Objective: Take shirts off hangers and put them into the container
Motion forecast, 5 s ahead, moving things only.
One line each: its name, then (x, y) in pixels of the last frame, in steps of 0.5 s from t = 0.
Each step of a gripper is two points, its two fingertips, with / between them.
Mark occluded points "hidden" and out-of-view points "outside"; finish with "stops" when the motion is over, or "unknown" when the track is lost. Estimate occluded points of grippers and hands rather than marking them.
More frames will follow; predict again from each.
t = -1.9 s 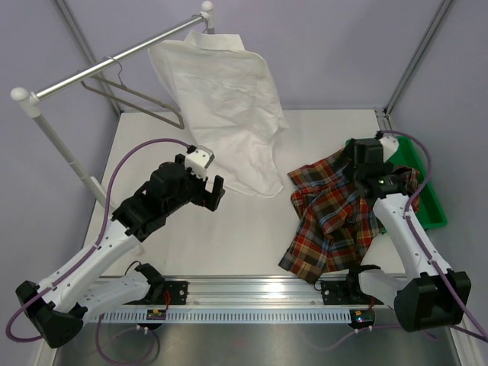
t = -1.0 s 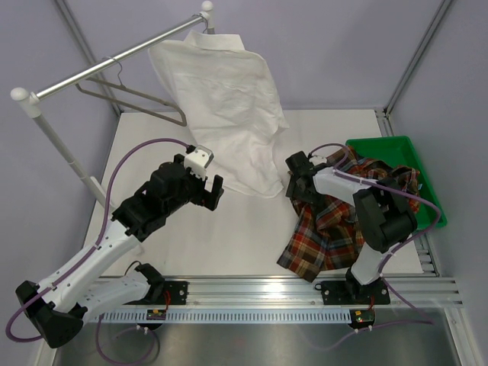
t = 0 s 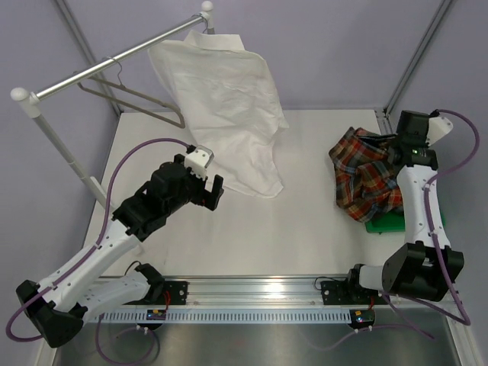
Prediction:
red plaid shirt: (371, 175) (374, 183) (374, 185) stops
robot's right gripper: (399, 151)/(399, 151) (414, 166)/(414, 166) (403, 178)/(411, 190) (374, 155)/(389, 170) (341, 173)/(358, 184) (325, 182)/(346, 186) (327, 166)/(351, 162) (332, 167)/(349, 161) (354, 159)/(354, 159) (396, 144)/(396, 144) (390, 174)/(392, 175)

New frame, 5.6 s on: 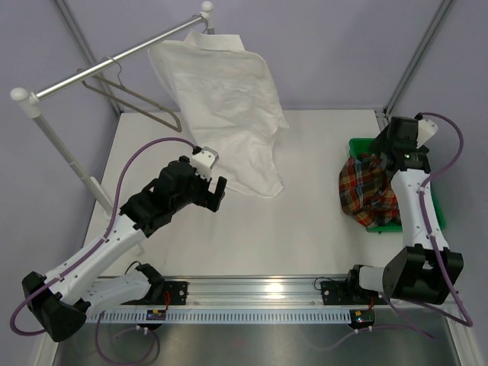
red plaid shirt: (376, 188) (379, 186) (381, 185) (382, 185) (383, 185) (383, 185) (385, 185) (390, 185) stops
robot's right gripper: (378, 149)/(397, 164) (331, 189)/(353, 192) (330, 197)/(350, 196) (332, 185)/(350, 179) (336, 178)/(352, 171) (346, 174)/(350, 172) (353, 168)/(353, 168) (411, 147)/(411, 147) (407, 163)/(407, 163) (393, 172)/(393, 172) (390, 156)/(404, 163)

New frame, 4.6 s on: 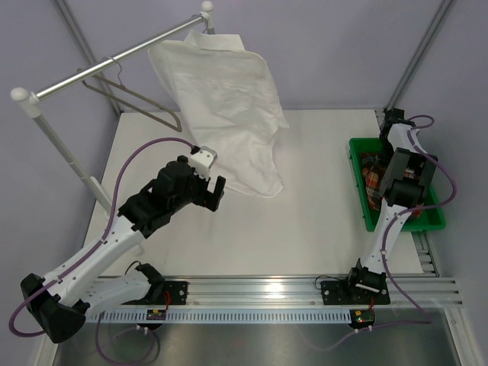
robot's right gripper: (391, 172)/(392, 172) (394, 141)/(413, 153) (341, 149)/(365, 157) (316, 184)/(338, 189) (346, 179)/(368, 188) (380, 179)/(396, 194) (381, 185)/(395, 200) (361, 152)/(379, 165) (353, 146)/(369, 159) (362, 153)/(378, 167) (384, 115)/(404, 133)

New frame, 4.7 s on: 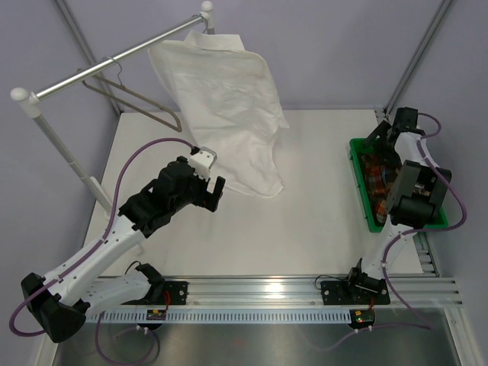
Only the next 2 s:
robot's left gripper: (196, 179)/(222, 193) (190, 177)/(217, 189) (150, 171)/(182, 179) (115, 191)/(149, 193) (116, 199)/(150, 200)
robot's right gripper: (365, 148)/(381, 162) (397, 108)/(421, 127) (395, 152)/(427, 165) (368, 188)/(399, 192) (363, 192)/(393, 195)

